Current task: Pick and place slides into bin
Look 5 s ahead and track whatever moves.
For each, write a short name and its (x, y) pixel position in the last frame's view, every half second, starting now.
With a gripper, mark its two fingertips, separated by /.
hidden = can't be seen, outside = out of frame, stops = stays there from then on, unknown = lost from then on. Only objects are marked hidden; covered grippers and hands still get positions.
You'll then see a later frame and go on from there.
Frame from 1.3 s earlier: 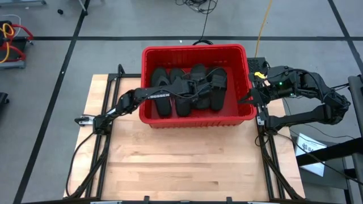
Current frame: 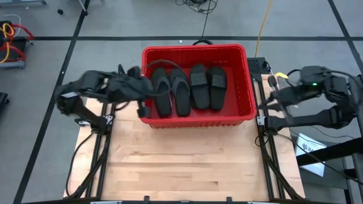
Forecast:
robot's left gripper: (158, 92)/(158, 92) (142, 101)/(142, 102) (128, 112)/(128, 112) (125, 122)/(125, 122) (124, 128)/(124, 128) (126, 130)/(126, 131) (124, 134)/(124, 134) (130, 141)/(130, 141) (125, 150)/(124, 150) (126, 150)/(125, 150) (130, 146)/(129, 146)
robot's right gripper: (255, 109)/(255, 109) (257, 129)/(257, 129) (271, 141)/(271, 141) (270, 144)/(270, 144) (267, 148)/(267, 148) (269, 152)/(269, 152) (266, 157)/(266, 157) (266, 157)/(266, 157) stops

